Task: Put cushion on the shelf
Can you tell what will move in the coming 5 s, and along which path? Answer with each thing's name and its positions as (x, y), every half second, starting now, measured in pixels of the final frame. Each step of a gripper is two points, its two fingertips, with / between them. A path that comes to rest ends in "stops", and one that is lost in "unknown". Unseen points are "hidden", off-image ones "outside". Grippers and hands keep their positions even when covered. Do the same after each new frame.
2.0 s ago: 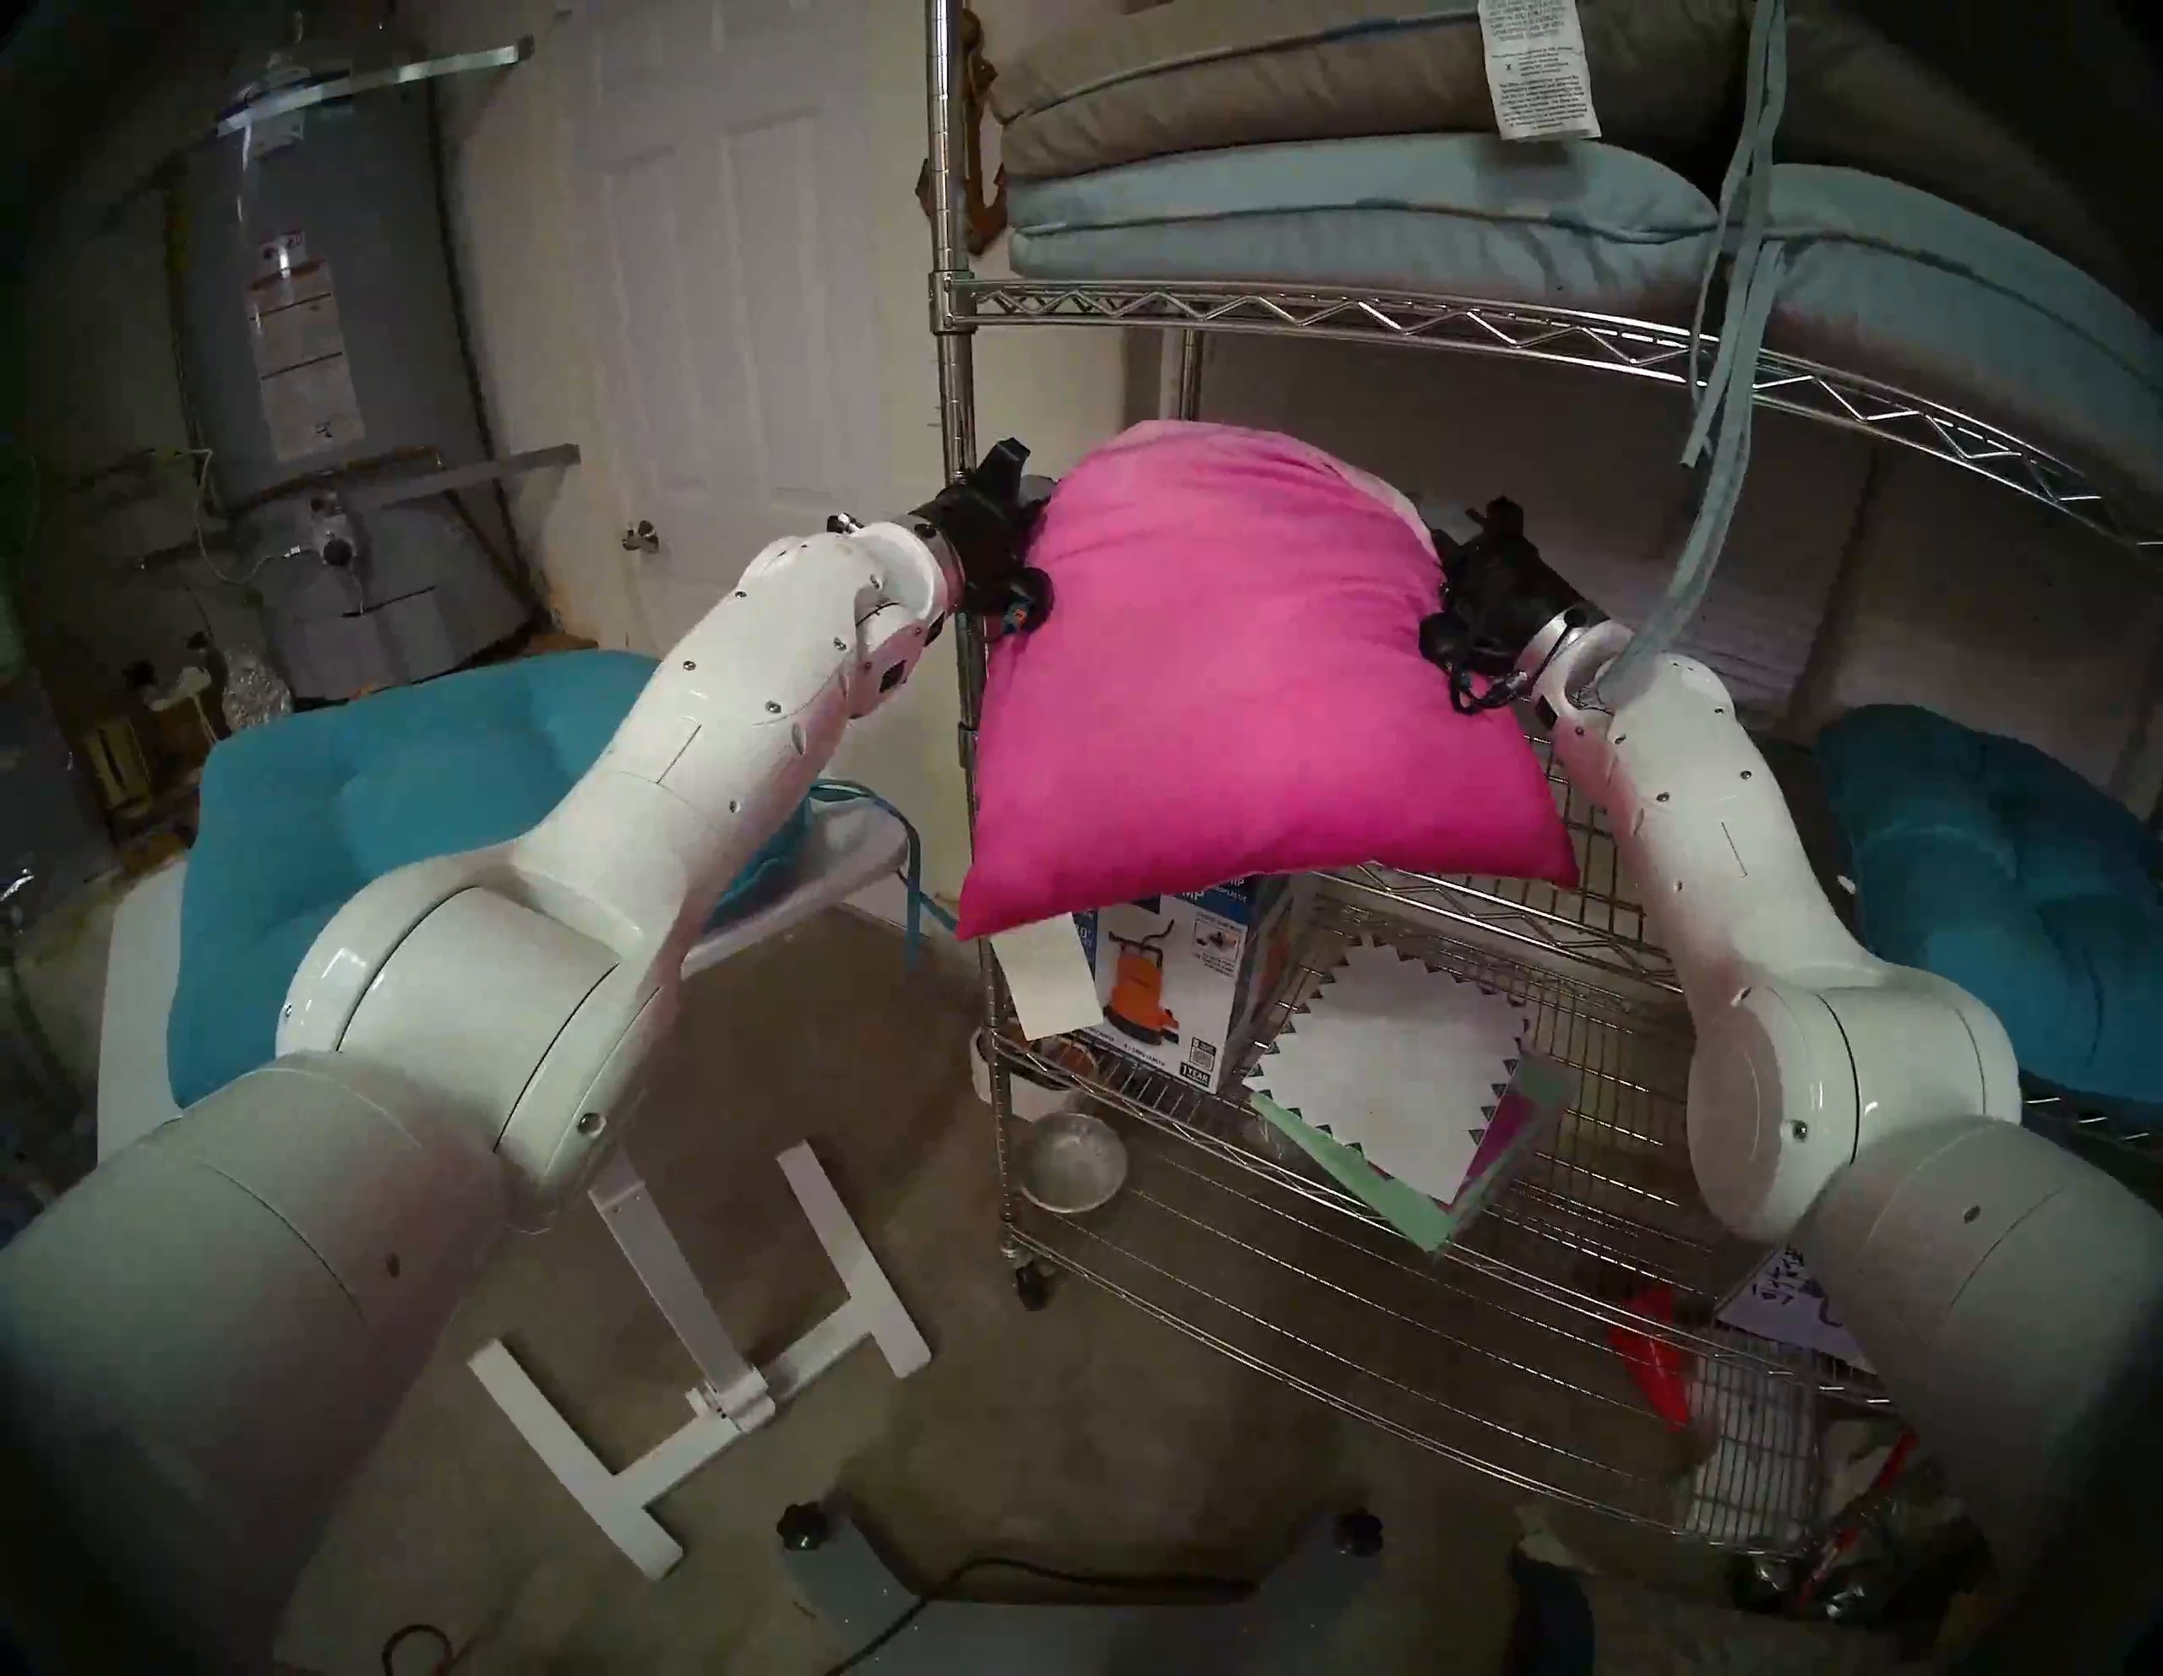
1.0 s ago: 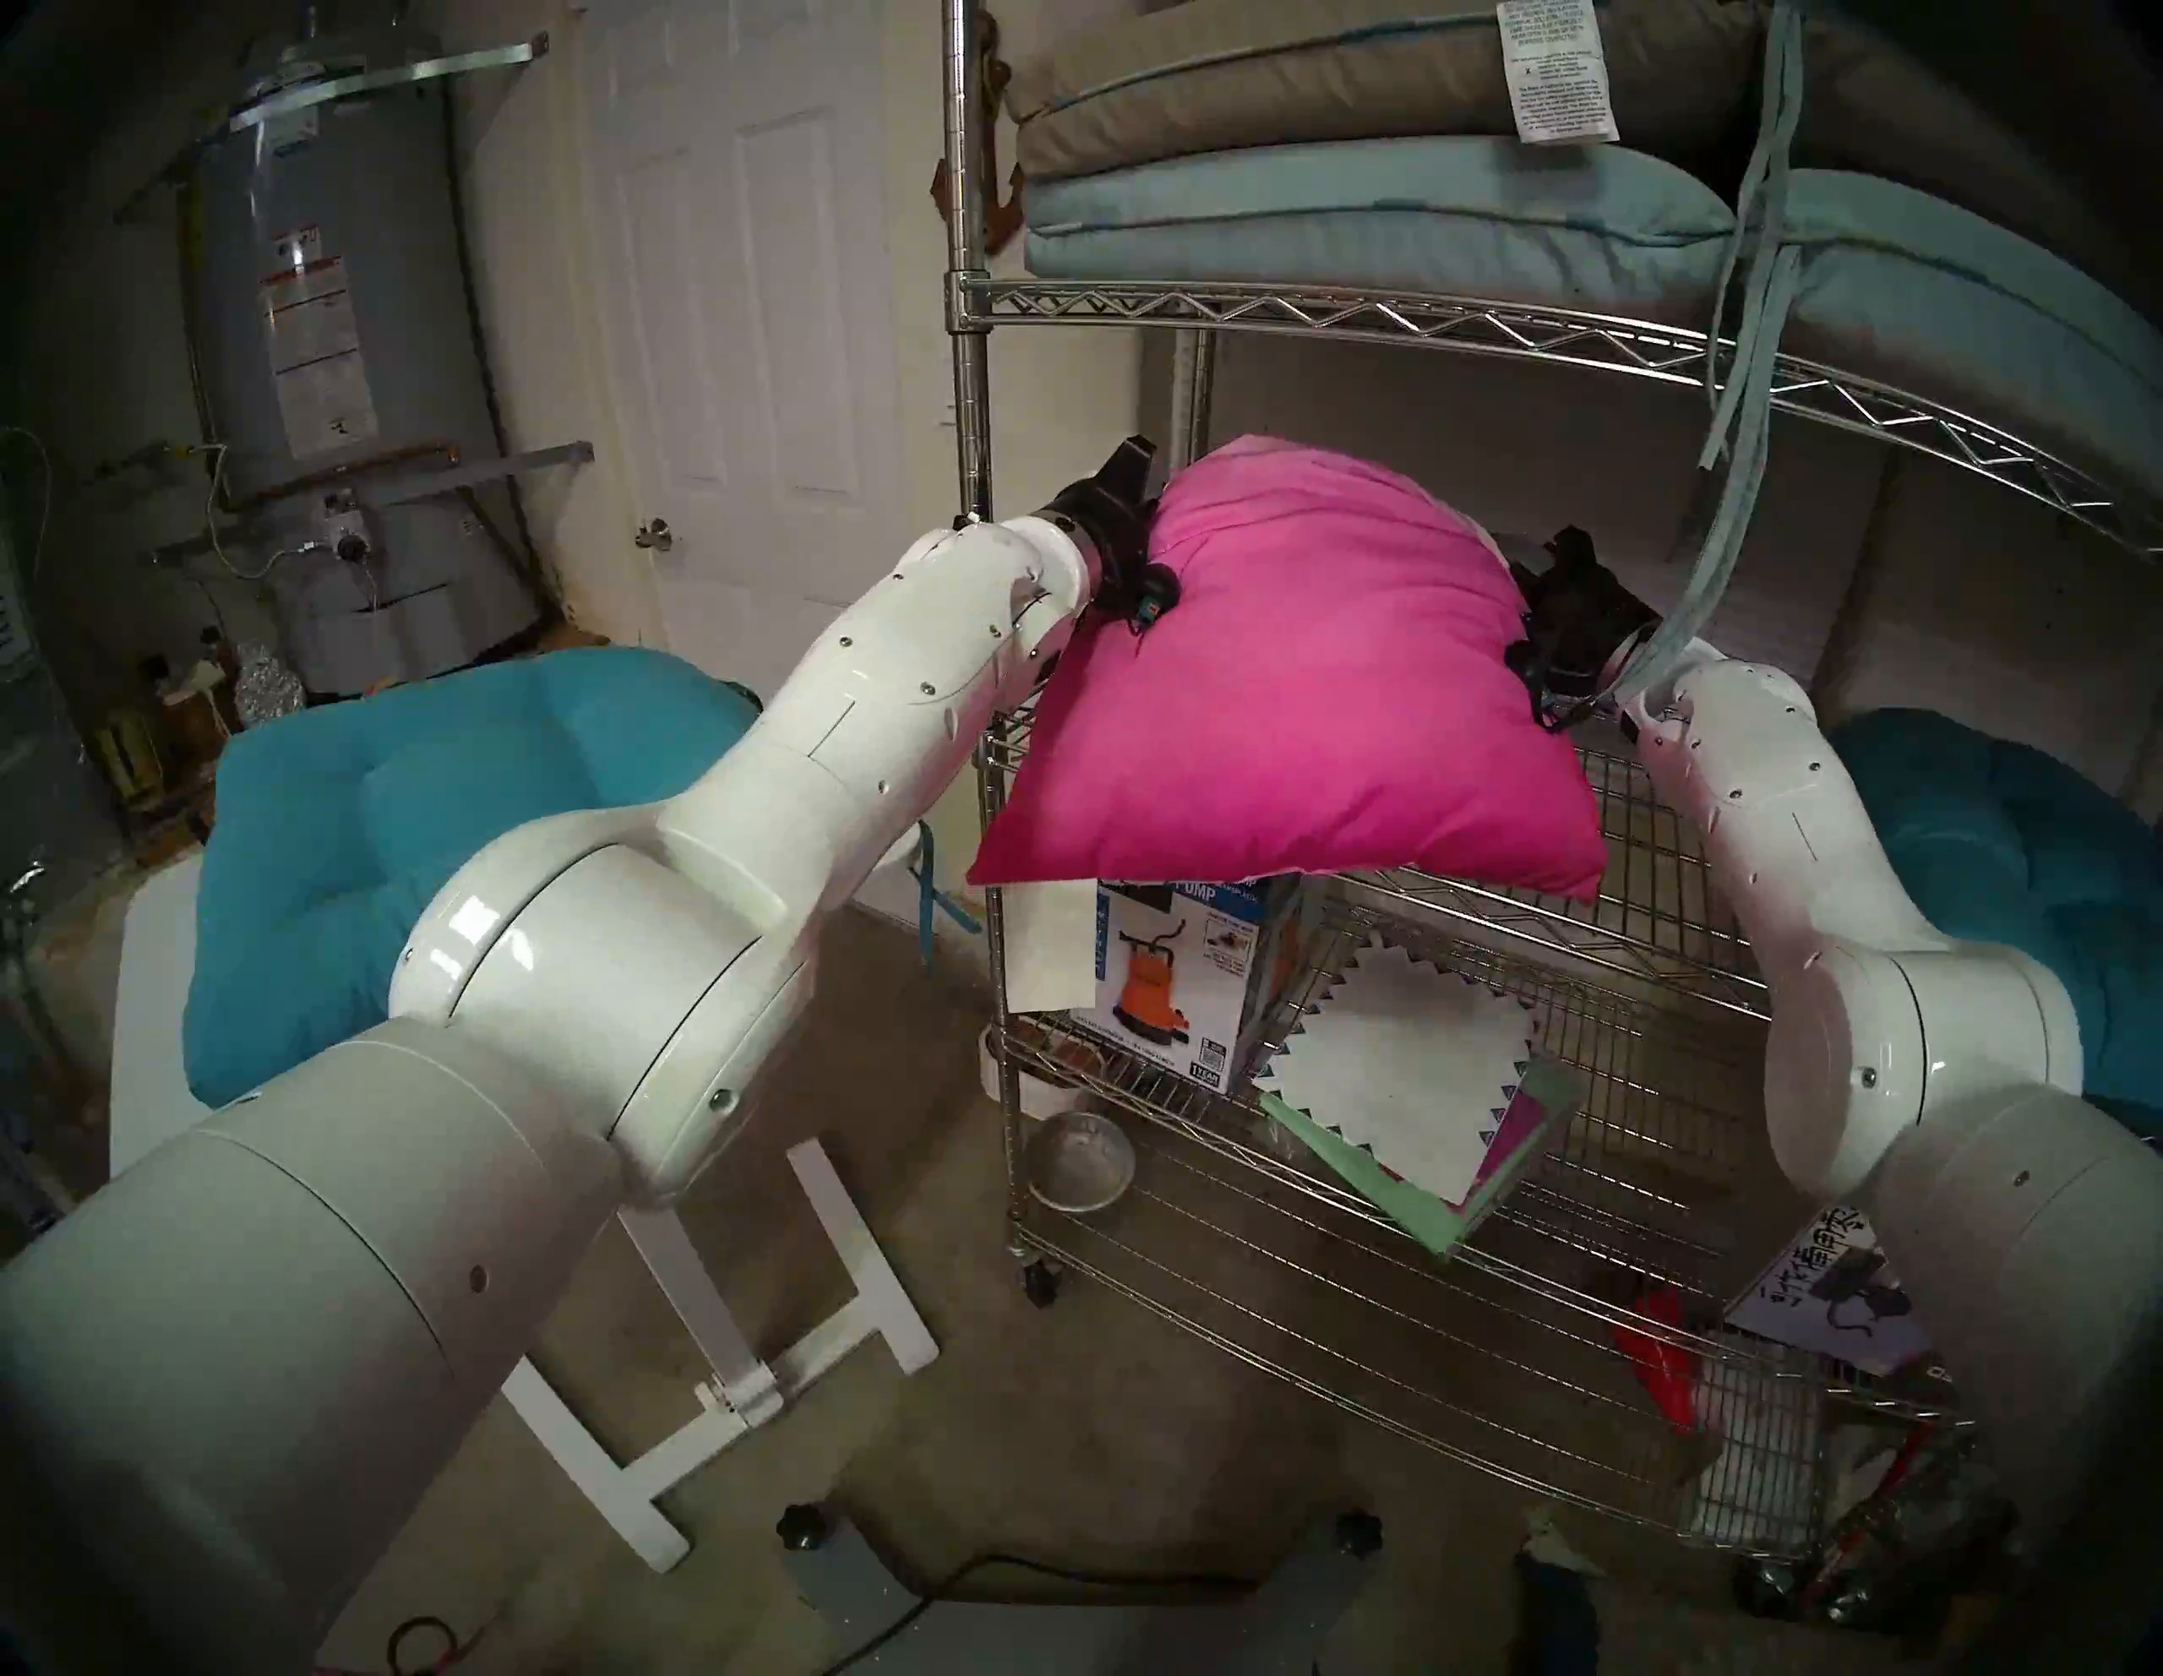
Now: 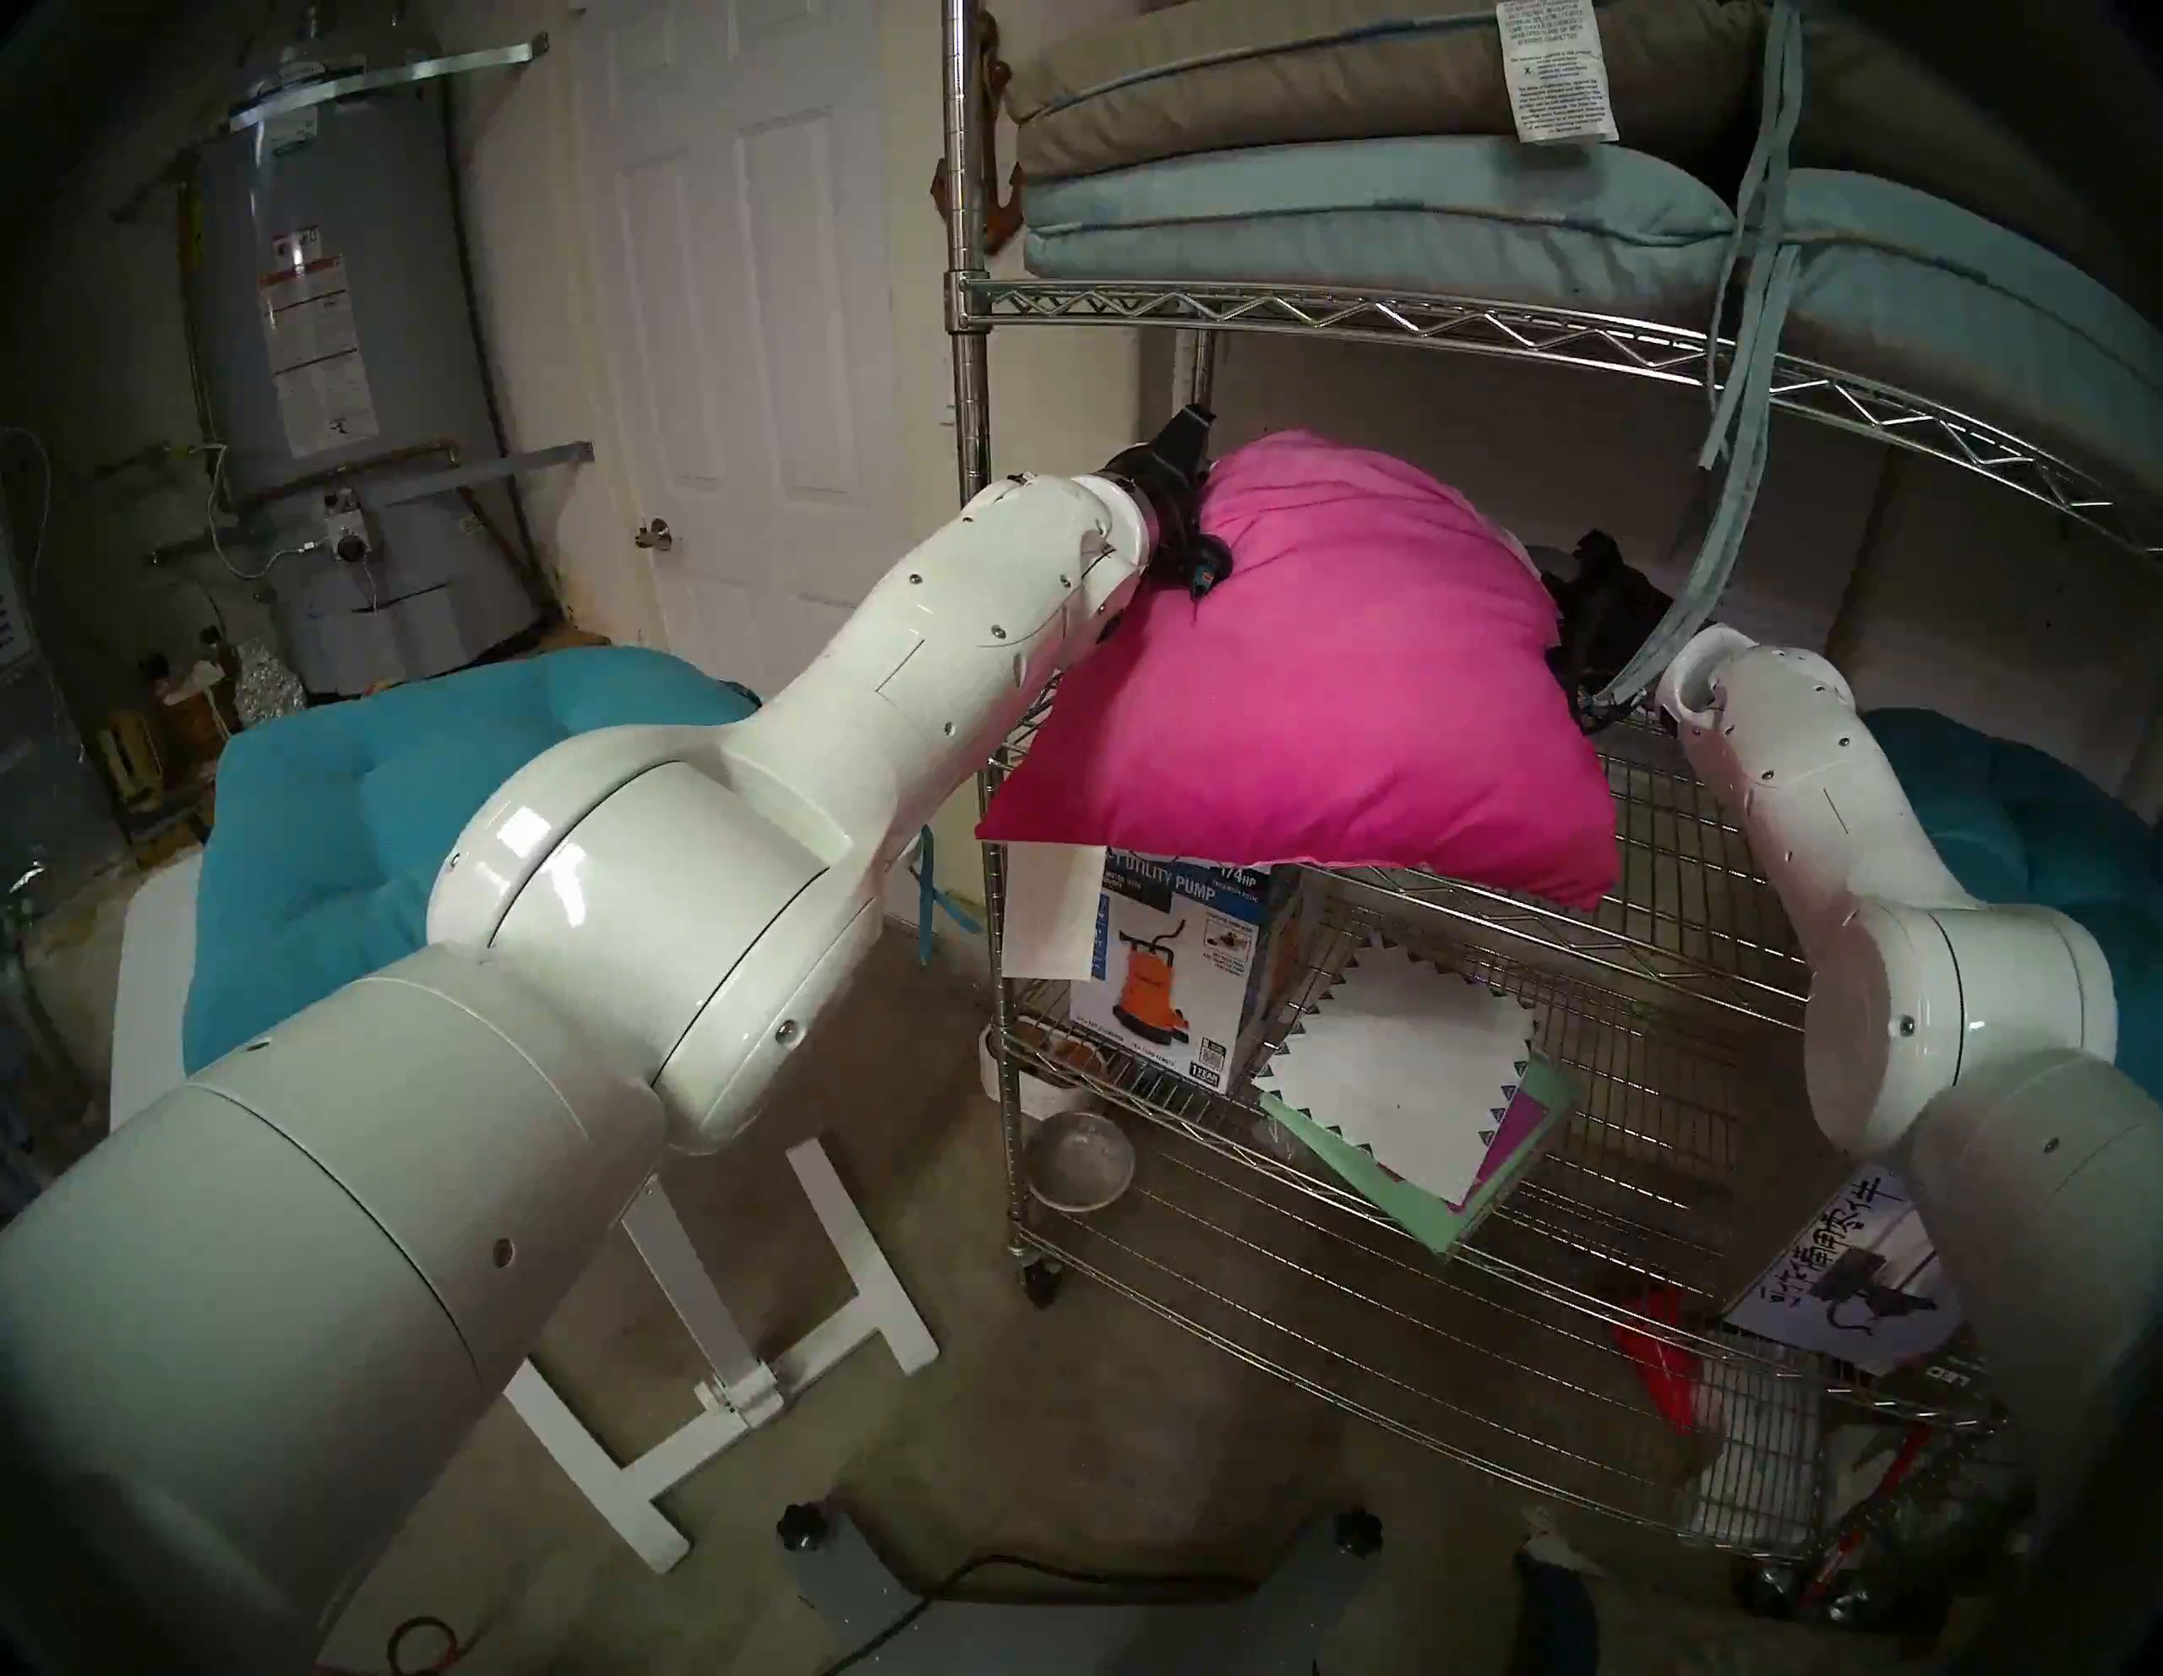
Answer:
pink cushion: (1332, 659) (1342, 662) (1338, 671) (1335, 679) (1332, 682) (1325, 689) (1319, 691) (1310, 683) (1277, 683) stops
robot's left gripper: (1210, 456)/(1208, 459) (1254, 450)/(1252, 453) (1240, 485)/(1237, 488) (1220, 510)/(1218, 513) (1215, 519)/(1212, 521) (1244, 506)/(1184, 558) (1236, 503)/(1173, 554) (1214, 446)/(1155, 497) (1217, 374)/(1164, 428) (1174, 371)/(1132, 426) (1106, 427)/(1075, 480)
robot's right gripper: (1523, 543)/(1524, 552) (1541, 557)/(1543, 567) (1538, 563)/(1539, 572) (1525, 561)/(1526, 570) (1516, 560)/(1518, 569) (1512, 568)/(1514, 577) (1502, 548)/(1520, 608) (1496, 498)/(1509, 557) (1448, 419)/(1453, 479) (1454, 391)/(1449, 448) (1423, 377)/(1408, 429)

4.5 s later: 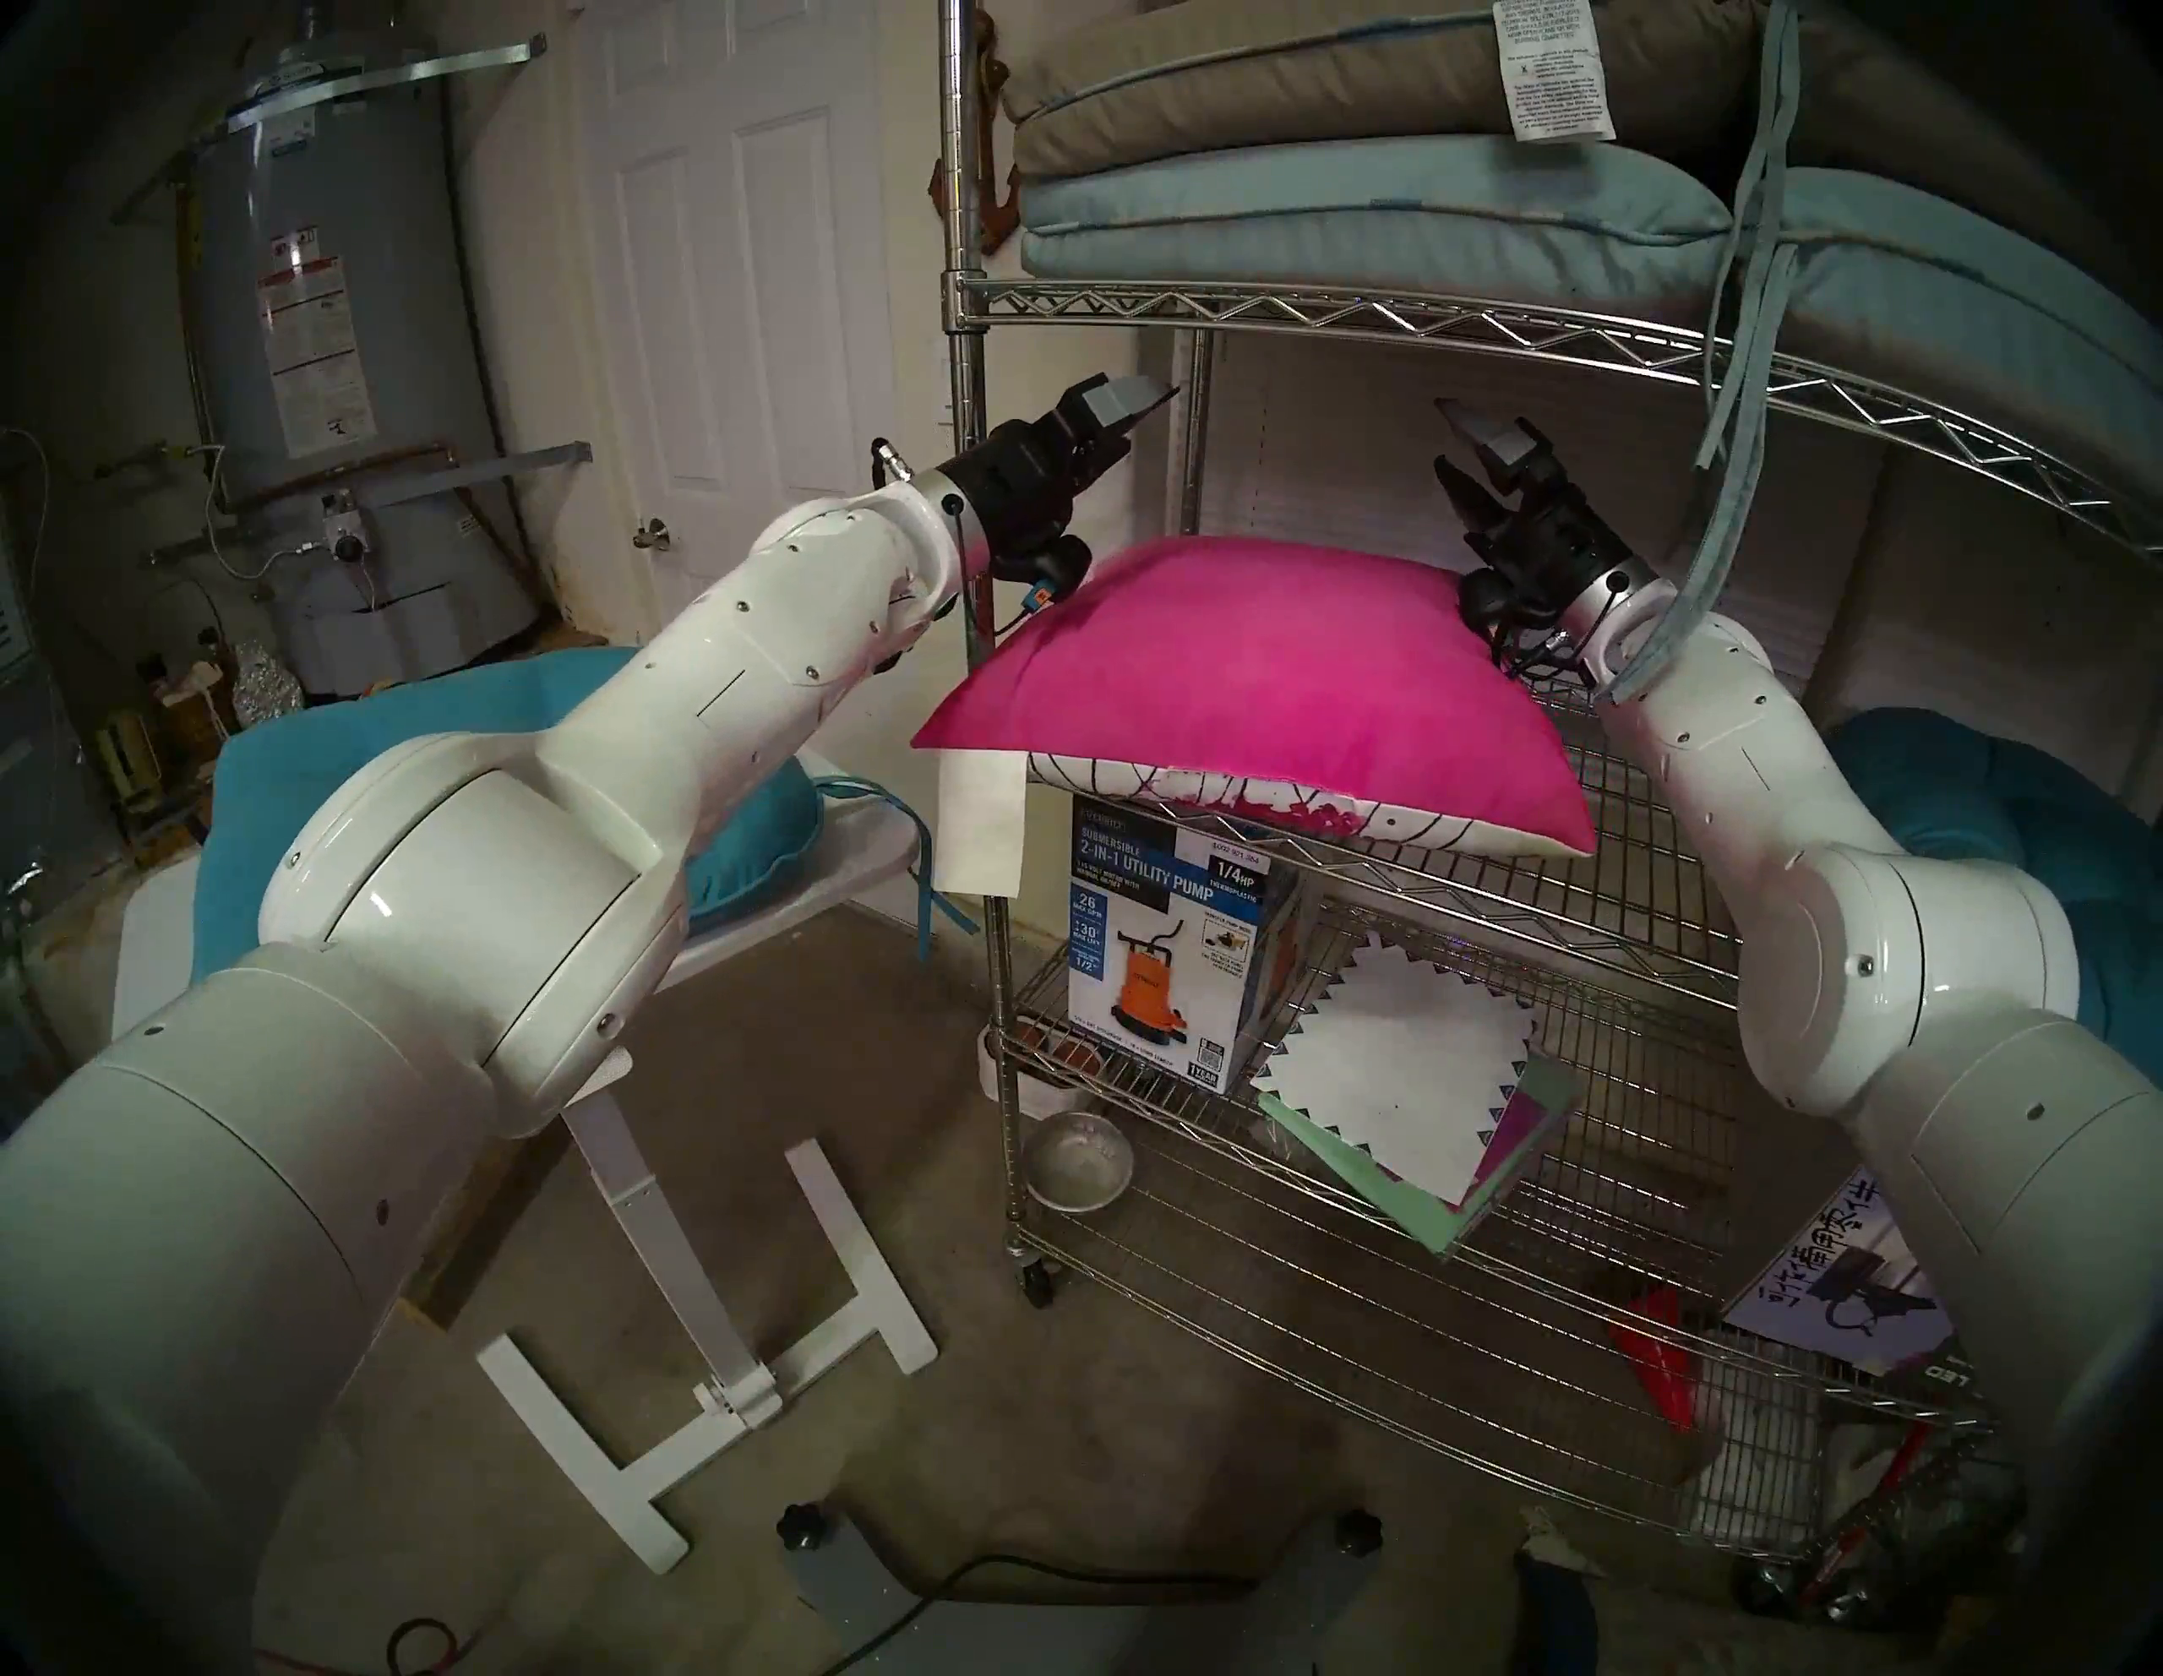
robot's left gripper: (1174, 371)/(1132, 426) (1106, 427)/(1075, 480) (1041, 458)/(1021, 510) (989, 493)/(976, 542) (984, 509)/(978, 555) (983, 516)/(984, 559) (983, 526)/(991, 565) (980, 544)/(994, 579) (970, 559)/(992, 589) (963, 564)/(994, 590) (952, 555)/(997, 579)
robot's right gripper: (1454, 391)/(1449, 448) (1423, 377)/(1408, 429) (1445, 354)/(1421, 399) (1483, 369)/(1452, 405) (1502, 453)/(1465, 481) (1517, 502)/(1480, 527) (1526, 548)/(1492, 571) (1545, 525)/(1510, 544) (1572, 473)/(1533, 488) (1576, 454)/(1534, 467) (1549, 421)/(1496, 436)

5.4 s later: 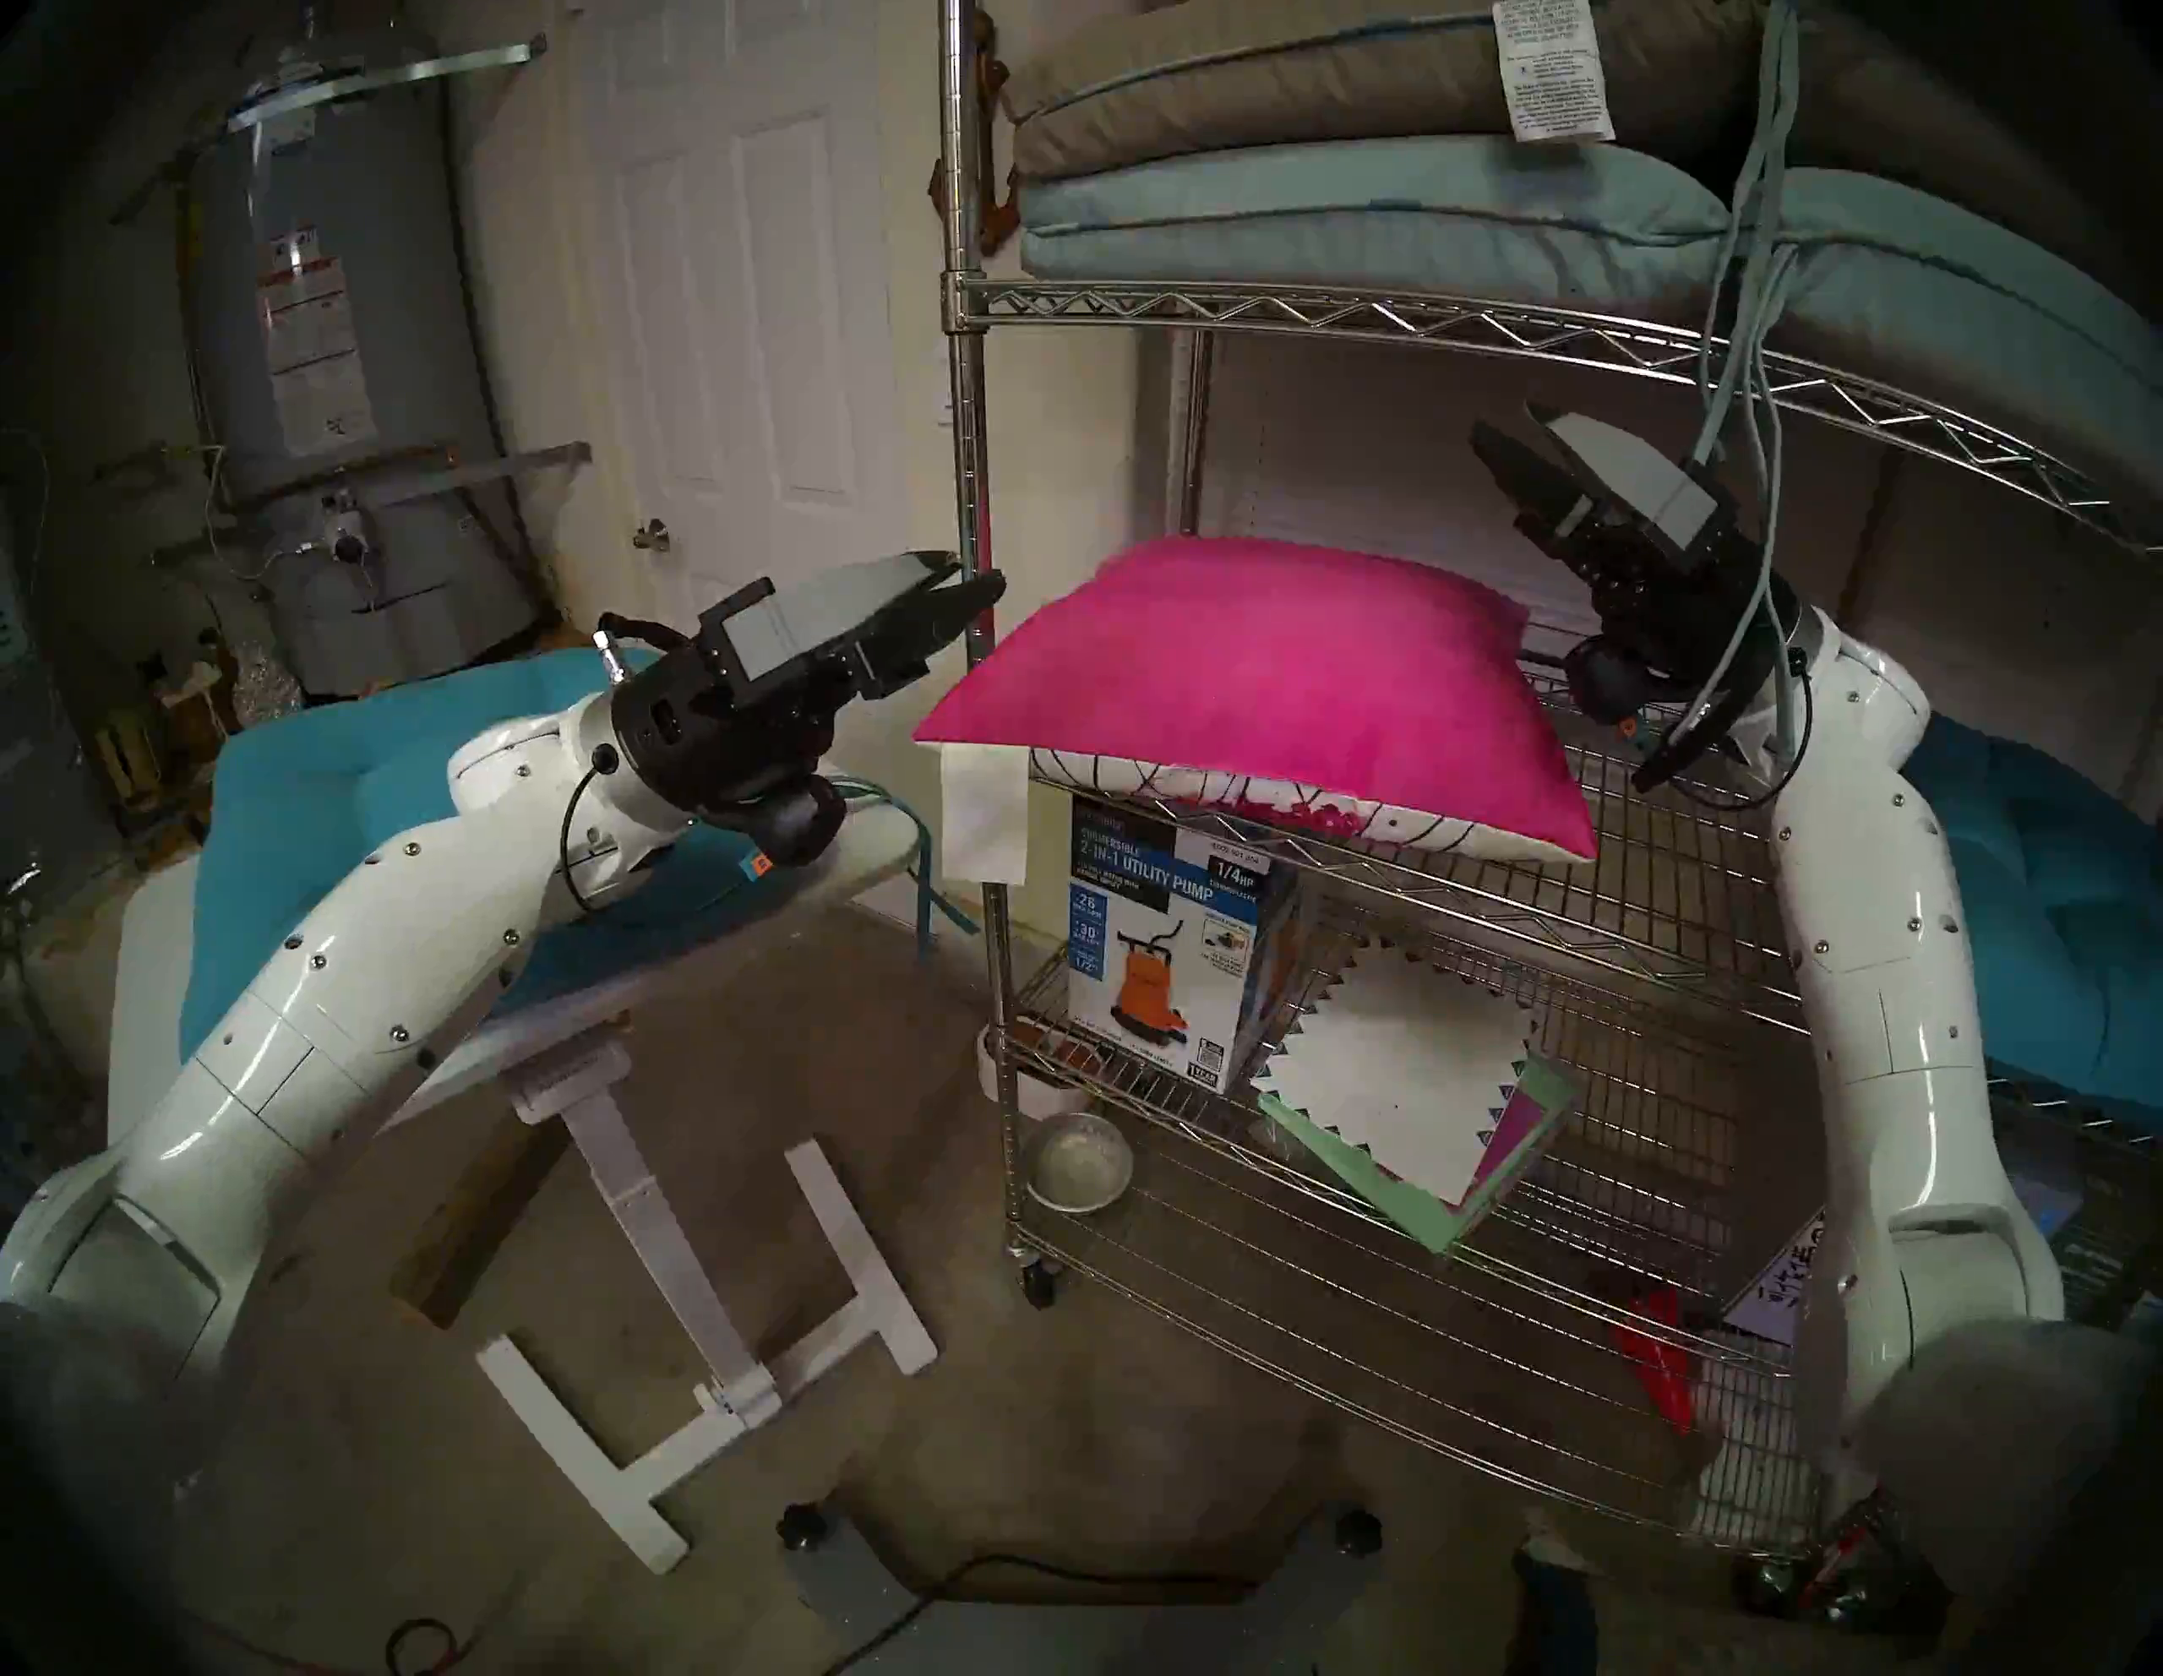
robot's left gripper: (941, 557)/(994, 579) (956, 623)/(1008, 643) (973, 761)/(1003, 773) (967, 784)/(967, 785) (972, 732)/(971, 733) (952, 742)/(950, 743) (965, 753)/(963, 755) (984, 719)/(983, 720) (1025, 709)/(1023, 710) (1061, 697)/(1059, 698) (1061, 708)/(1059, 709)
robot's right gripper: (1555, 401)/(1490, 416) (1583, 391)/(1502, 406) (1633, 392)/(1533, 406) (1722, 402)/(1595, 411) (1783, 411)/(1649, 432) (1787, 388)/(1662, 438) (1786, 369)/(1664, 434) (1789, 359)/(1667, 429) stops

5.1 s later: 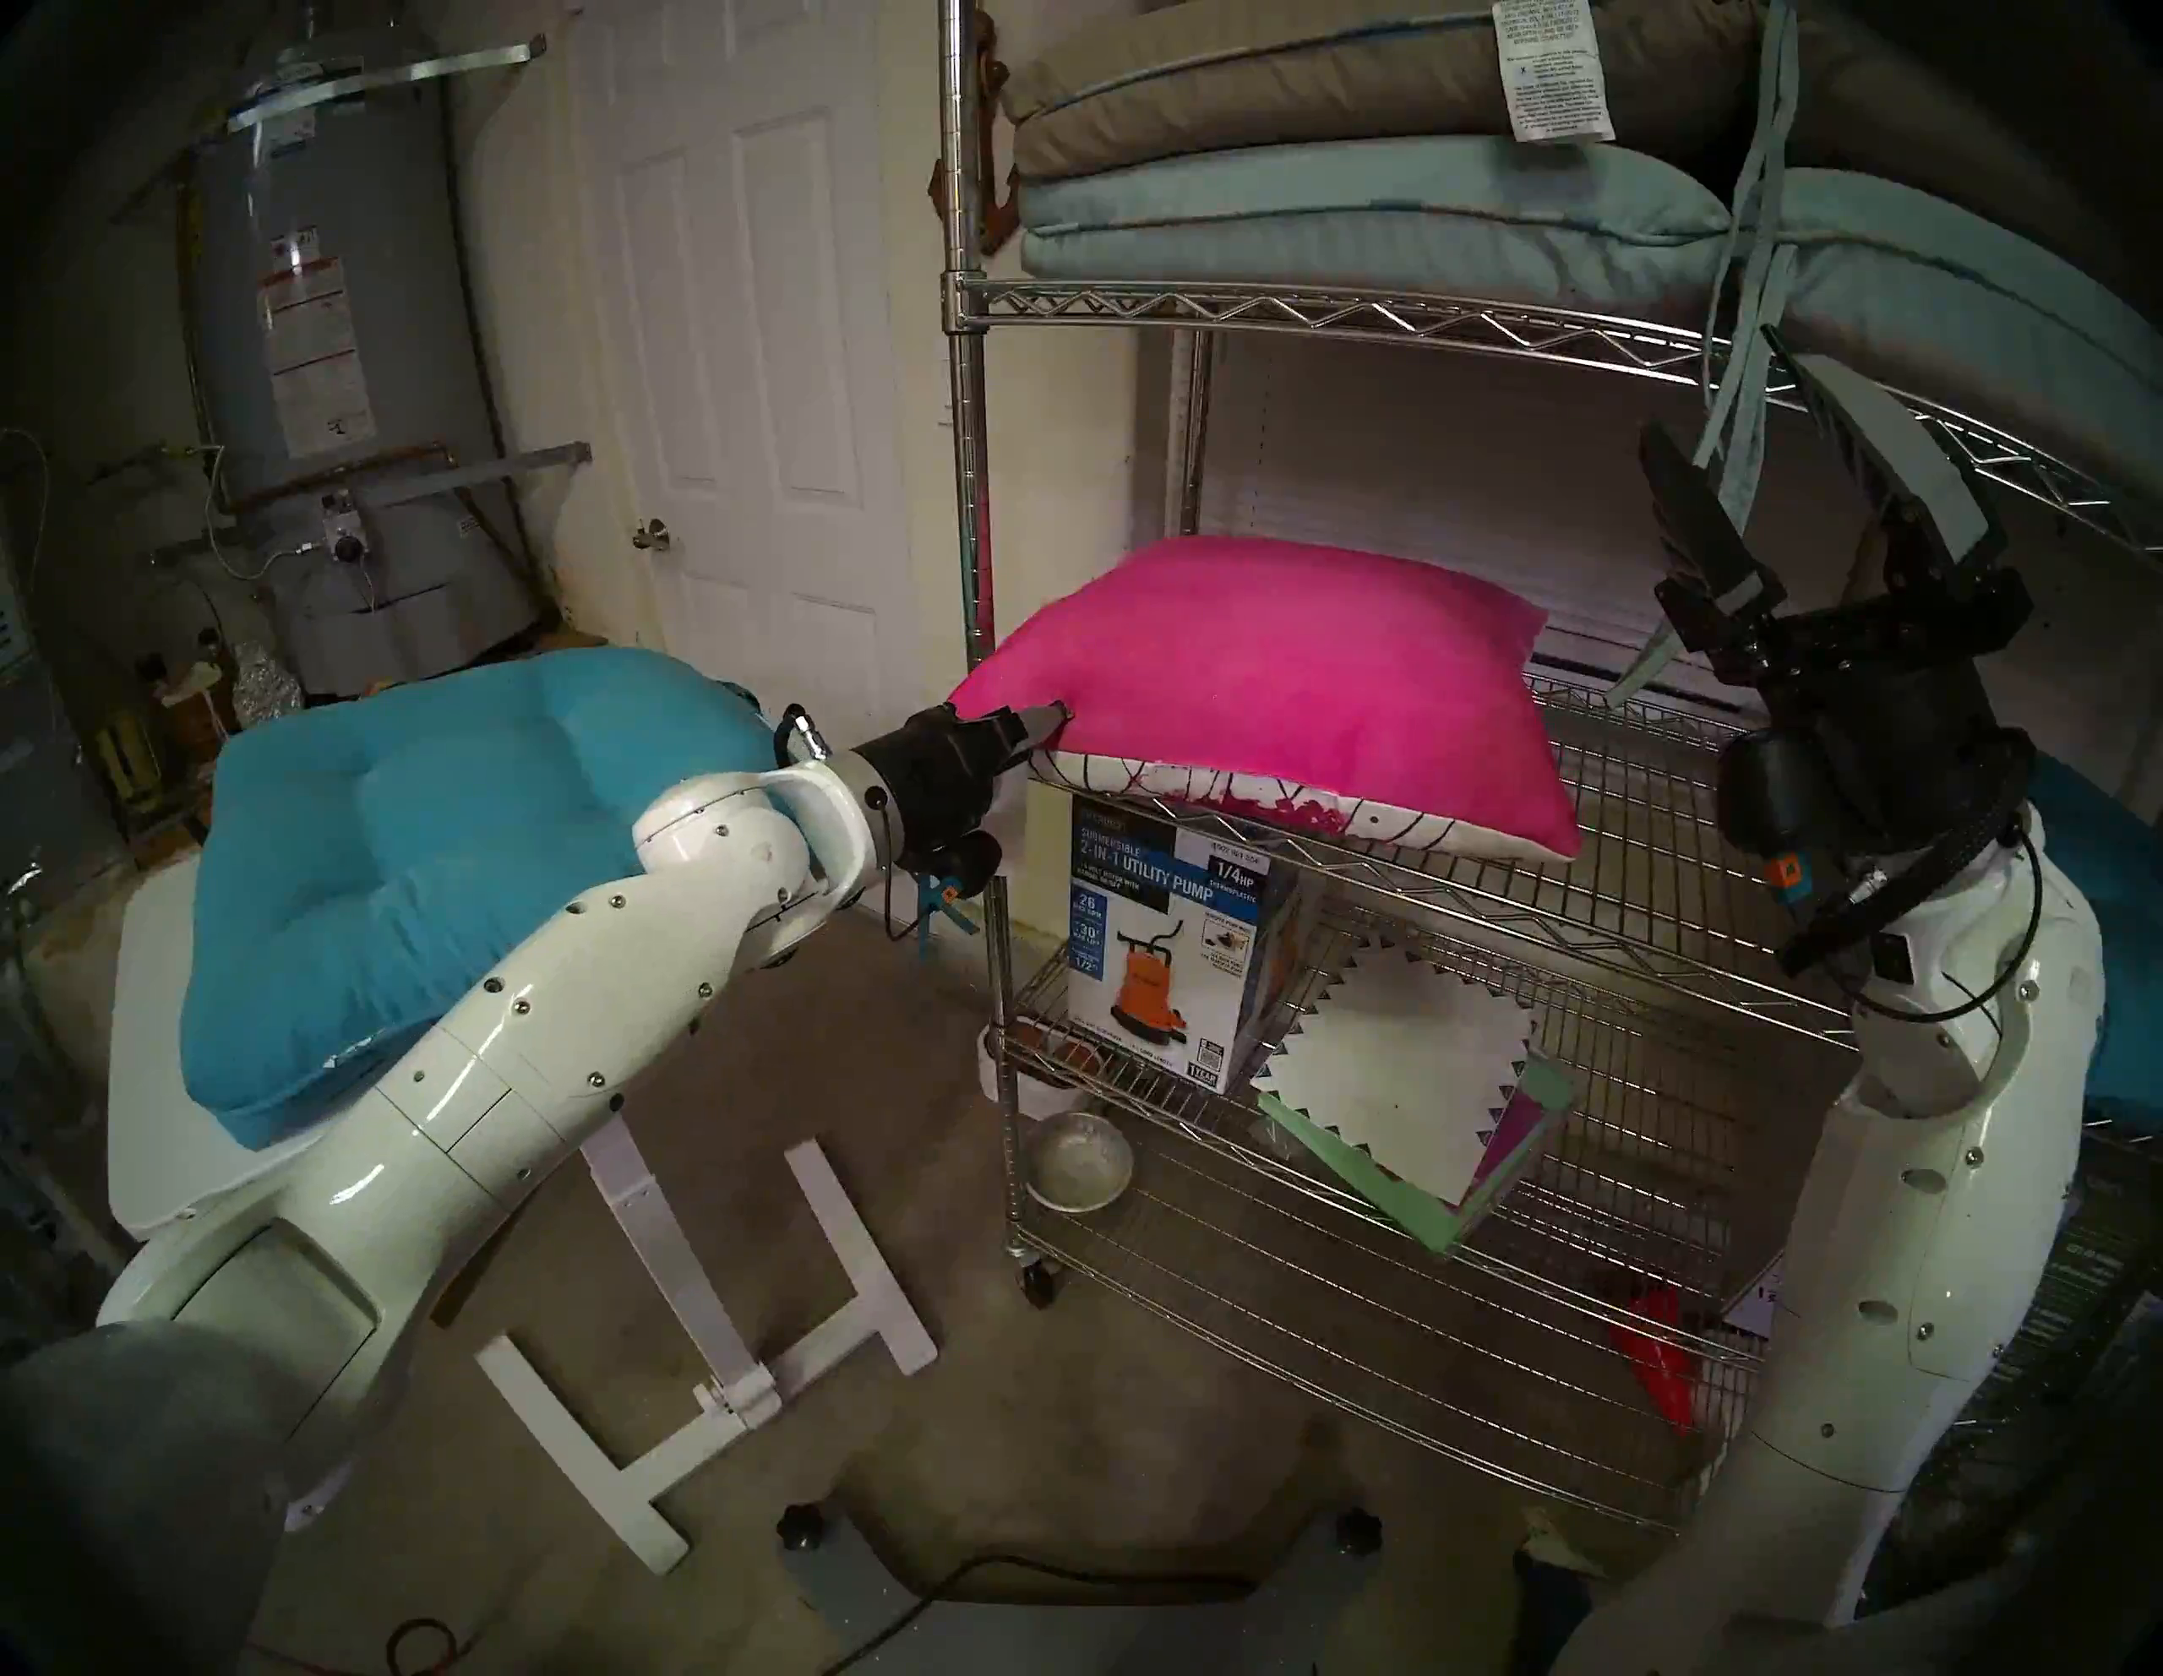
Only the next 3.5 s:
pink cushion: (1281, 683) (1298, 675) (1319, 670) (1340, 665) stops
robot's left gripper: (1062, 709)/(1060, 711) (1093, 700)/(1091, 701) (1108, 684)/(1106, 685) (1146, 669)/(1144, 670) (1205, 616)/(1155, 644) (1204, 653)/(1149, 683) (1238, 665)/(1182, 690) (1228, 657)/(1167, 679)

